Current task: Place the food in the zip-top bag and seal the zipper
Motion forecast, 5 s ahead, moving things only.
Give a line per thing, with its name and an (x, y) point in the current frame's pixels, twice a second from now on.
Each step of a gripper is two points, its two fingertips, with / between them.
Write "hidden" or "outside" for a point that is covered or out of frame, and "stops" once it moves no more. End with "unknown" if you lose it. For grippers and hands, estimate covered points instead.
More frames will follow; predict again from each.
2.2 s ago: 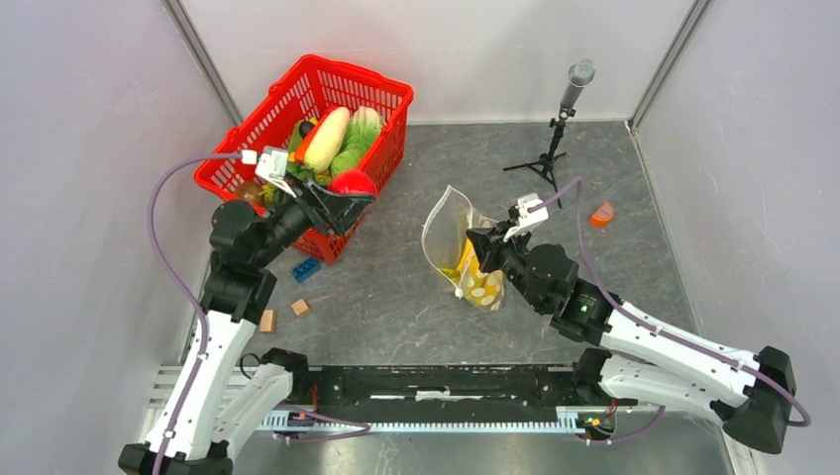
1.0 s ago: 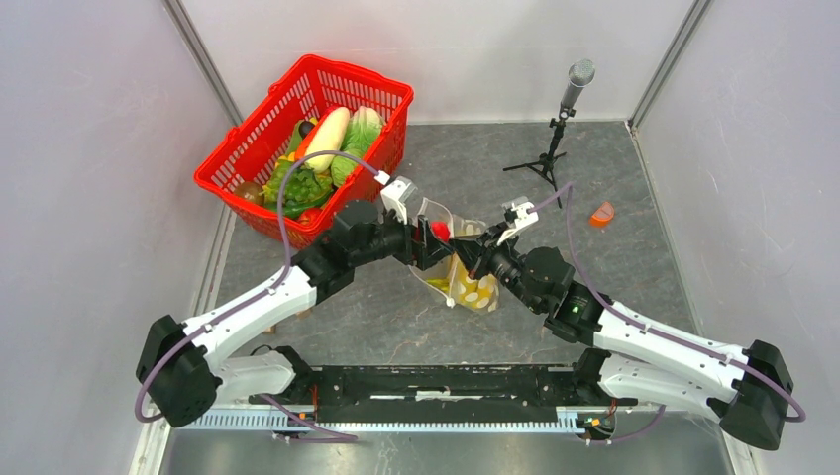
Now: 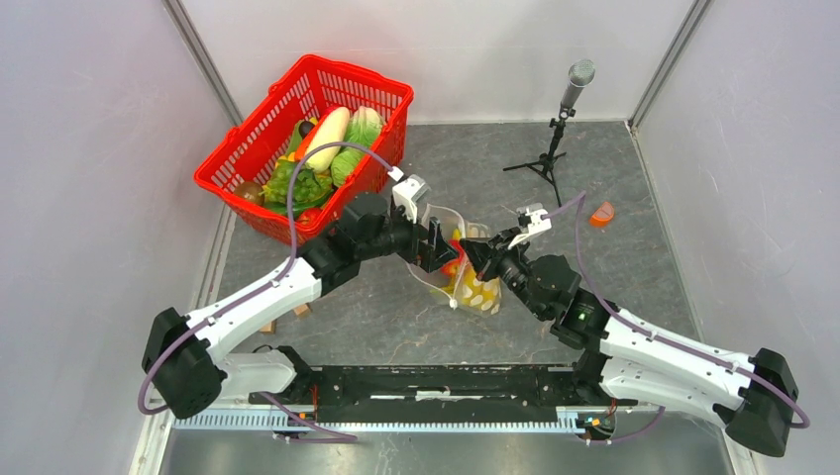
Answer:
robot's left gripper: (433, 235)/(458, 252) (400, 214)/(431, 233) (315, 187)/(354, 189) (262, 163)/(298, 146) (242, 172)/(271, 147) (231, 178)/(255, 150) (233, 186)/(253, 157) (232, 195)/(250, 166) (229, 203)/(246, 174) (230, 209)/(247, 183) (240, 213)/(256, 186)

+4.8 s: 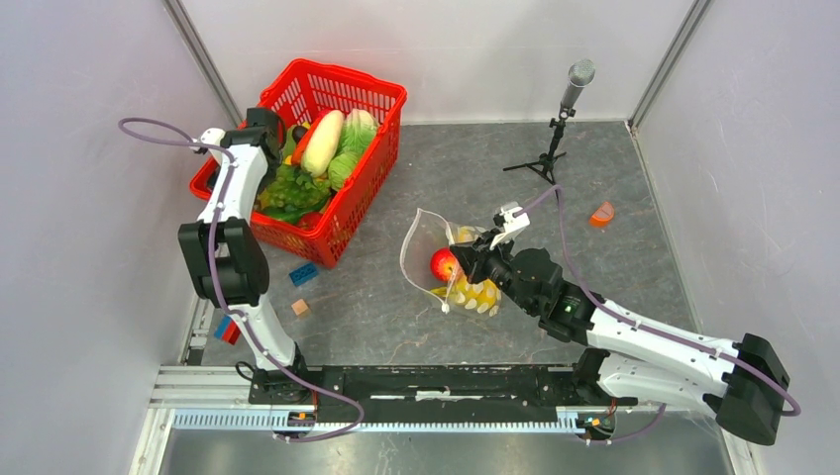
clear polka-dot zip-top bag: (450, 264) (450, 264) (450, 264) (450, 264) (450, 264) (451, 264) (451, 264) (452, 264) (453, 268) (460, 265) (467, 263)
brown and cream mushroom: hidden hidden hidden hidden hidden (284, 142) (372, 175) (423, 238) (442, 244) (444, 258) (446, 272)
robot's left gripper: (236, 209)/(252, 183) (243, 220)/(259, 194) (240, 217)/(252, 197) (239, 210)/(252, 190) (245, 190)/(261, 169) (275, 155)/(295, 141) (372, 182)/(387, 188) (420, 241)/(433, 252) (433, 246)/(450, 256) (452, 247)/(467, 258) (457, 248)/(470, 265)
robot's right gripper: (452, 245)/(452, 245) (453, 244)/(453, 244) (454, 243)/(454, 243) (454, 243)/(454, 243) (456, 242)/(456, 242) (459, 243)/(459, 243) (455, 243)/(455, 243) (451, 243)/(451, 243) (453, 244)/(453, 244) (468, 242)/(468, 242) (482, 239)/(482, 239)

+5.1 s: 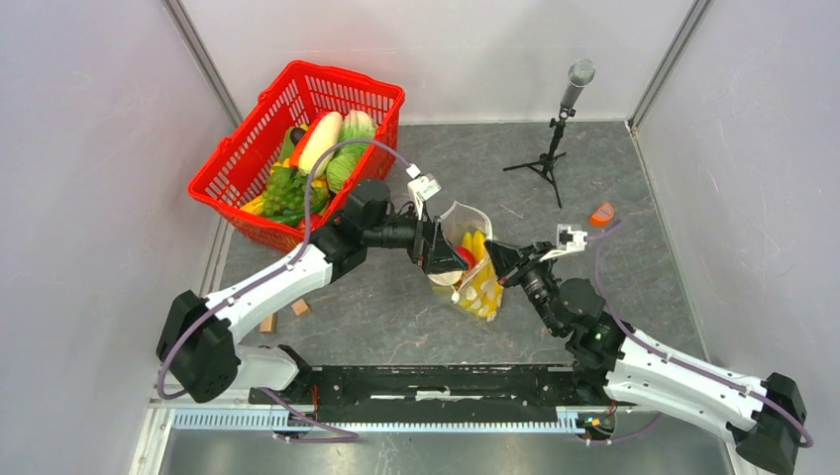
clear polka-dot zip-top bag: (469, 262) (463, 272) (457, 282) (435, 309) (434, 310) (434, 310) (435, 310) (440, 302) (444, 296) (449, 290) (451, 288)
red apple: (459, 261) (454, 273) (448, 284) (423, 301) (423, 302) (423, 302) (423, 302) (428, 296) (434, 294) (440, 291) (442, 291)
brown and cream mushroom: (446, 274) (448, 284) (448, 296) (423, 336) hidden (423, 337) (423, 337) (431, 328) (439, 321) (448, 314) (450, 312)
yellow banana bunch: (479, 278) (480, 286) (480, 293) (457, 300) stops
robot's left gripper: (454, 247)/(468, 265) (419, 215)/(442, 238) (334, 180)/(370, 182) (317, 174)/(354, 171) (284, 186)/(323, 177) (267, 191)/(307, 179) (263, 192)/(304, 180) (269, 193)/(308, 183) (309, 171)/(345, 169) (313, 150)/(343, 143) (267, 158)/(298, 145)
robot's right gripper: (487, 240)/(487, 240) (493, 235)/(493, 235) (481, 231)/(481, 231) (462, 242)/(467, 239) (384, 333)/(396, 307) (377, 335)/(386, 312) (382, 324)/(386, 315) (393, 306)/(393, 306) (441, 258)/(441, 258) (441, 264)/(441, 264) (445, 264)/(445, 264)

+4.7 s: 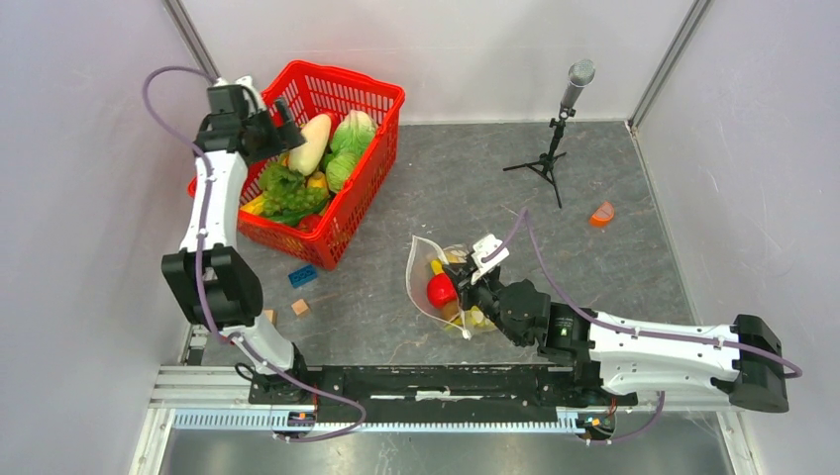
red tomato: (308, 224) (308, 224) (308, 224) (308, 224) (308, 224) (308, 224) (307, 223) (302, 209) (368, 232) (425, 255) (443, 265)
robot's left gripper: (273, 152)/(304, 140) (278, 154)/(309, 145) (288, 210)/(316, 201) (297, 223)/(327, 218) (297, 226)/(329, 222) (299, 226)/(330, 224) (305, 224)/(327, 223) (289, 200)/(313, 197) (350, 194)/(367, 198) (423, 246)/(437, 254) (434, 254)/(451, 261)
robot's right gripper: (444, 263)/(444, 263) (444, 266)/(444, 266) (440, 270)/(440, 270) (440, 271)/(440, 271) (439, 272)/(439, 272) (436, 277)/(436, 277) (436, 278)/(436, 278) (437, 276)/(437, 276) (443, 264)/(443, 264) (451, 258)/(451, 258) (463, 253)/(463, 253)

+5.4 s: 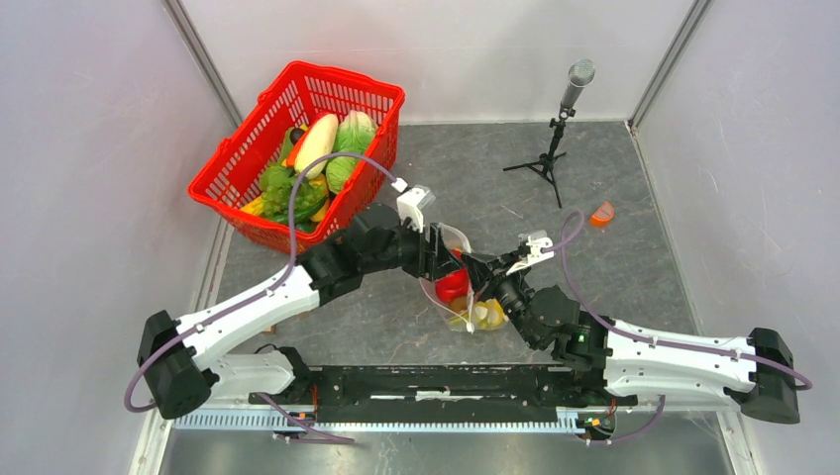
clear polka-dot zip-top bag: (463, 281) (482, 276) (501, 272) (486, 270) (452, 276) (433, 281) (434, 281) (434, 281) (440, 276) (478, 268) (509, 268)
red apple: (451, 286) (467, 281) (483, 276) (486, 274) (448, 269) (424, 266) (425, 266) (428, 266) (429, 266) (494, 261) (504, 262)
red tomato: (450, 269) (470, 270) (489, 272) (471, 269) (419, 272) hidden (398, 274) (398, 274) (410, 272) (460, 261) (492, 258)
yellow banana bunch: (478, 302) (485, 294) (492, 286) (489, 289) (468, 288) (455, 287) (456, 286) (457, 285) (461, 290) (487, 289) (518, 292)
robot's left gripper: (443, 256)/(461, 264) (439, 248)/(467, 262) (427, 232)/(453, 251) (412, 228)/(443, 245) (336, 172)/(377, 176) (322, 191)/(362, 193) (264, 207)/(307, 200) (248, 214)/(292, 204) (254, 213)/(297, 206) (289, 207)/(331, 206) (310, 165)/(351, 166)
robot's right gripper: (463, 252)/(463, 252) (473, 250)/(473, 250) (533, 248)/(533, 248) (513, 244)/(514, 244) (481, 243)/(481, 243) (398, 274)/(418, 255) (365, 280)/(385, 261) (380, 274)/(392, 264) (406, 258)/(406, 258) (504, 239)/(504, 239) (521, 242)/(521, 242)

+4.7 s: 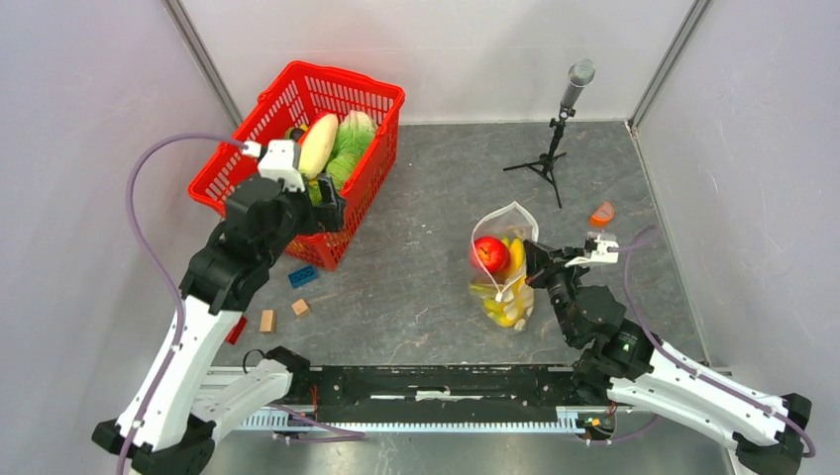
red tomato: (490, 255) (488, 258) (479, 260) stops
green grape bunch: (289, 194) hidden (289, 194) (289, 194) (289, 194) (289, 198) (290, 198) (291, 200) (291, 201) (294, 205) (291, 211)
robot's left gripper: (301, 199)/(343, 199) (307, 150)/(340, 147) (317, 189)/(343, 187) (321, 208)/(342, 207) (323, 203)/(327, 203) (284, 204)/(311, 189) (270, 208)/(282, 184) (273, 220)/(282, 197) (277, 223)/(281, 202) (286, 229)/(285, 202) (287, 236)/(286, 213)
robot's right gripper: (526, 240)/(526, 240) (511, 244)/(511, 244) (504, 246)/(504, 246) (501, 245)/(501, 245) (499, 245)/(499, 245) (496, 246)/(496, 246) (492, 247)/(492, 247) (491, 248)/(491, 248) (494, 247)/(494, 247) stops

